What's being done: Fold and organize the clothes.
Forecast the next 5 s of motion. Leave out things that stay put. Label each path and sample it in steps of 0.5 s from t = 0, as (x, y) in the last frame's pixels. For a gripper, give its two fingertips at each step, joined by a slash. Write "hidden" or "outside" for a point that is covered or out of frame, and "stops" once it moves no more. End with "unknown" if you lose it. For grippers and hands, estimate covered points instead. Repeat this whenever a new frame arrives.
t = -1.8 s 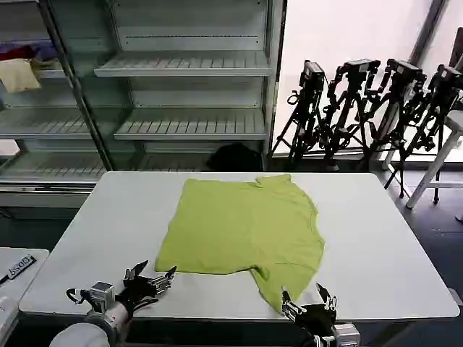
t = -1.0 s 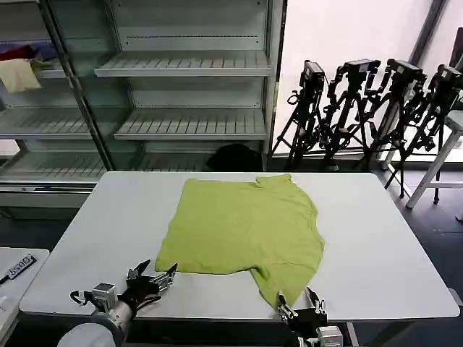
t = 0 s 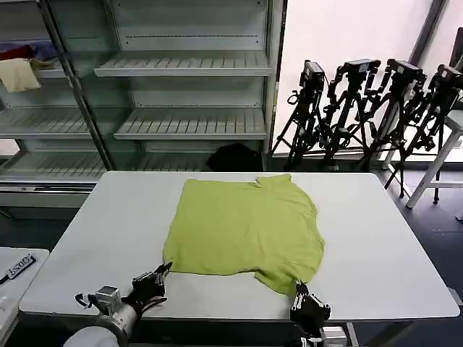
lime green T-shirt: (247, 230) (248, 223) (247, 217) (246, 212) (245, 211) (245, 211) (245, 211) (245, 212) (246, 213) (245, 219) (241, 229)
robot's left gripper: (171, 265)/(171, 265) (172, 240)/(172, 240) (174, 221)/(175, 221) (175, 219)/(175, 219) (163, 221)/(185, 221) (159, 220)/(181, 221) (162, 226)/(185, 227) (168, 230)/(189, 231) (178, 234)/(179, 234) (179, 237)/(179, 237) (169, 248)/(169, 248)
robot's right gripper: (296, 274)/(296, 274) (302, 252)/(302, 252) (300, 227)/(300, 227) (291, 213)/(291, 213) (277, 206)/(301, 202) (287, 211)/(312, 207) (306, 231)/(329, 229) (322, 239)/(322, 239) (322, 241)/(322, 241) (324, 244)/(324, 244) (323, 261)/(323, 261)

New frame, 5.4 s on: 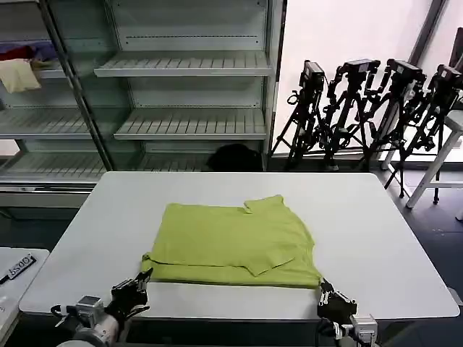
lime green T-shirt: (234, 245) (228, 250) (226, 252) stops
robot's left gripper: (154, 266)/(154, 266) (130, 279)/(157, 281) (124, 277)/(151, 278) (129, 241)/(155, 242) (145, 207)/(168, 208) (155, 201)/(176, 202) (154, 205)/(174, 207) (165, 209)/(169, 210) (167, 212)/(167, 212) (166, 209)/(166, 209) (159, 206)/(159, 206)
robot's right gripper: (319, 277)/(319, 277) (296, 286)/(326, 282) (296, 282)/(325, 278) (282, 244)/(310, 239) (265, 206)/(290, 202) (266, 196)/(288, 193) (266, 200)/(288, 197) (276, 203)/(276, 203) (273, 204)/(273, 204) (273, 201)/(273, 201) (275, 206)/(275, 206)

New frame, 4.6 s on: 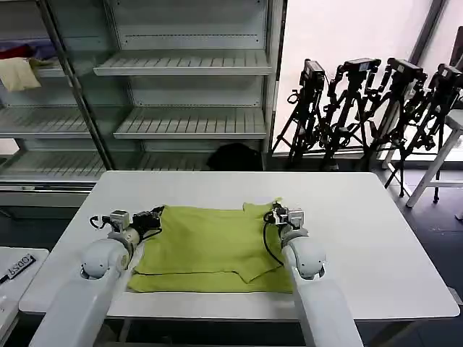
lime green T-shirt: (224, 250) (224, 255) (224, 259) (224, 263) (225, 265) (225, 265) (225, 265) (226, 265) (227, 264) (207, 260) (155, 247)
robot's left gripper: (164, 207)/(164, 207) (158, 207)/(158, 207) (154, 225)/(154, 225) (153, 242)/(153, 242) (143, 245)/(166, 251) (139, 241)/(163, 246) (131, 252)/(156, 253) (151, 257)/(152, 257) (161, 258)/(161, 258) (142, 240)/(142, 240) (79, 211)/(79, 211)
robot's right gripper: (273, 199)/(273, 199) (276, 211)/(276, 211) (284, 230)/(284, 230) (288, 239)/(288, 239) (277, 248)/(303, 243) (287, 254)/(313, 248) (294, 238)/(321, 234) (306, 221)/(334, 221) (314, 216)/(343, 217) (317, 217)/(346, 218) (318, 221)/(346, 222)

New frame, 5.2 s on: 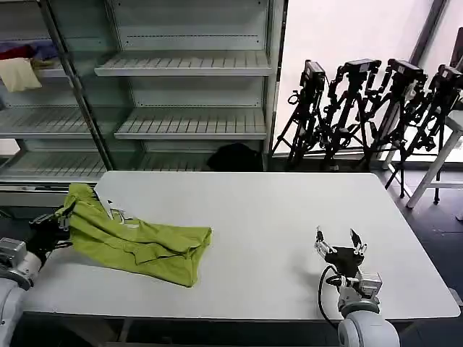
lime green T-shirt: (134, 242) (162, 252) (170, 254) (173, 254) (173, 254) (173, 254) (173, 254) (175, 254) (176, 254) (170, 252) (135, 244)
robot's left gripper: (72, 204)/(72, 204) (150, 225)/(150, 225) (195, 240)/(195, 241) (198, 239)/(221, 250) (180, 219)/(204, 226) (124, 227)/(148, 229) (124, 235)/(147, 235) (144, 241)/(145, 241) (147, 242)/(147, 242) (142, 241)/(142, 241) (111, 231)/(111, 231)
robot's right gripper: (319, 223)/(347, 225) (322, 228)/(351, 230) (321, 232)/(349, 234) (313, 234)/(342, 235) (307, 235)/(335, 233) (300, 232)/(328, 230) stops

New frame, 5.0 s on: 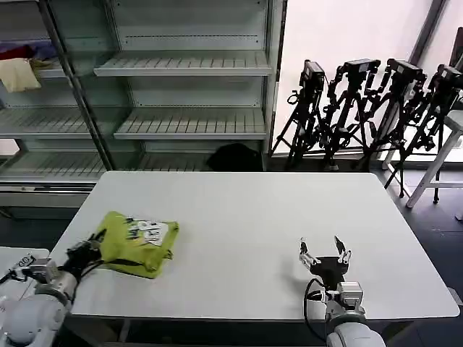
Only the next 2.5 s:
lime green T-shirt: (135, 244) (73, 226) (129, 228) (172, 241) stops
robot's left gripper: (111, 231)/(111, 231) (49, 199)/(49, 199) (131, 203)/(131, 203) (189, 221)/(213, 231) (184, 216)/(210, 221) (149, 218)/(174, 217)
robot's right gripper: (302, 234)/(330, 232) (300, 235)/(327, 233) (302, 239)/(330, 237) (300, 244)/(328, 241) (276, 242)/(303, 238) (272, 237)/(301, 232)

